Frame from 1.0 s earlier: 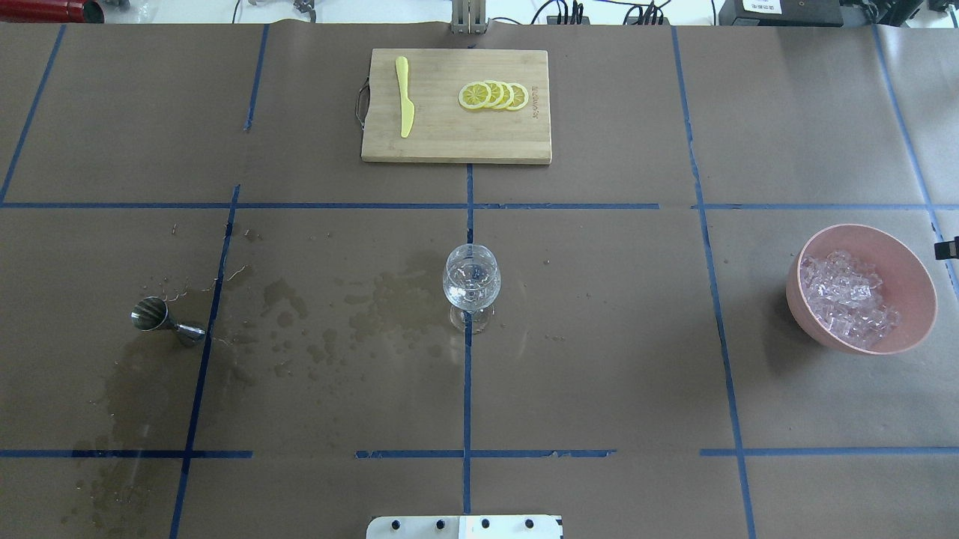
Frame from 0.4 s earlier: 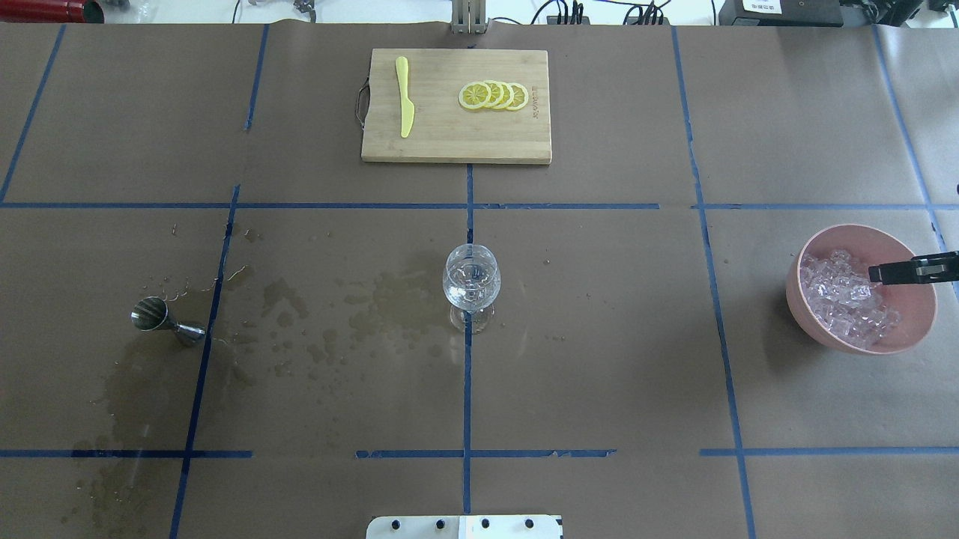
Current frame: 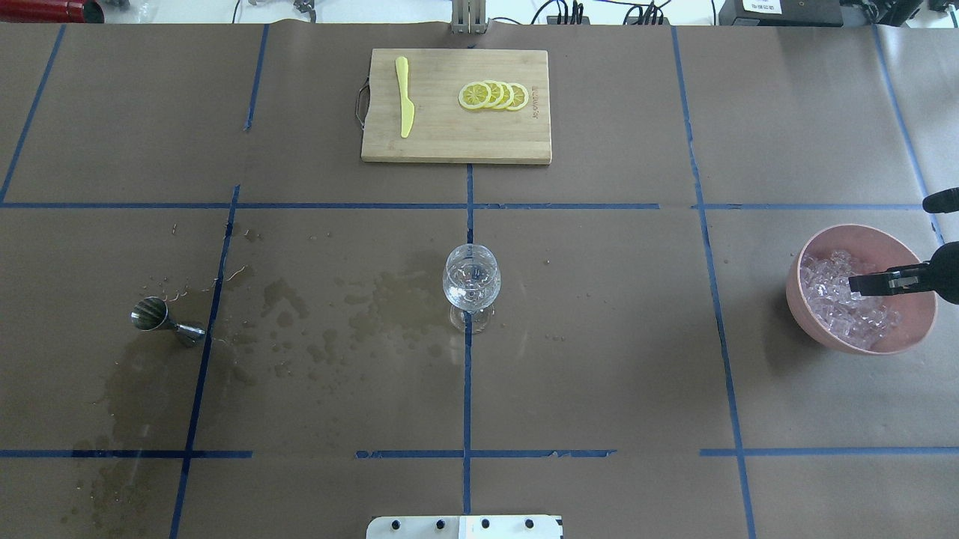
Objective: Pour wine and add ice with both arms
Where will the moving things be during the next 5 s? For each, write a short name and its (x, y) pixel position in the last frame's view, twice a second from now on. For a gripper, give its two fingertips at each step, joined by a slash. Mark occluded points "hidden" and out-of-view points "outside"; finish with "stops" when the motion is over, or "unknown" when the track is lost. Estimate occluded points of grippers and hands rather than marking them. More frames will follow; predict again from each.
clear ice cube: (848, 302) (848, 302) (848, 302) (848, 302) (849, 300) (848, 289) (803, 264) (715, 231) (643, 204) hidden hidden
robot's right gripper: (863, 291)/(902, 283) (860, 303)/(897, 295) (859, 307)/(893, 300) (860, 308)/(892, 301) (859, 305)/(882, 300) (859, 297)/(871, 294) (850, 277)/(861, 274) (768, 222)/(782, 220) (626, 215)/(642, 215) (509, 255)/(525, 255) (458, 266)/(476, 267)

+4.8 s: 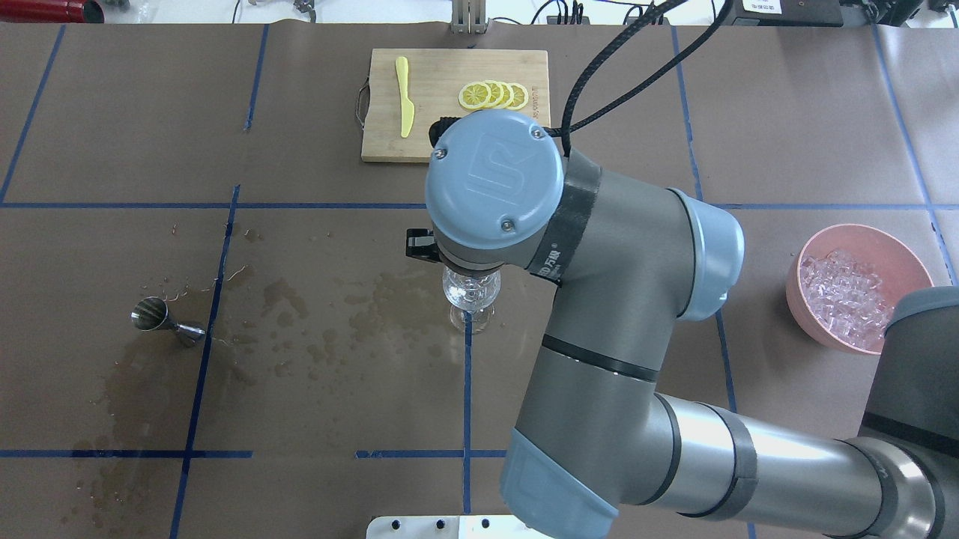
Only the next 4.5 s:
robot's right gripper: (470, 264)/(486, 265) (461, 268)/(480, 268) (461, 266)/(501, 267) (499, 209)/(570, 207) (670, 162)/(737, 147) (890, 169)/(949, 145) outside outside outside outside

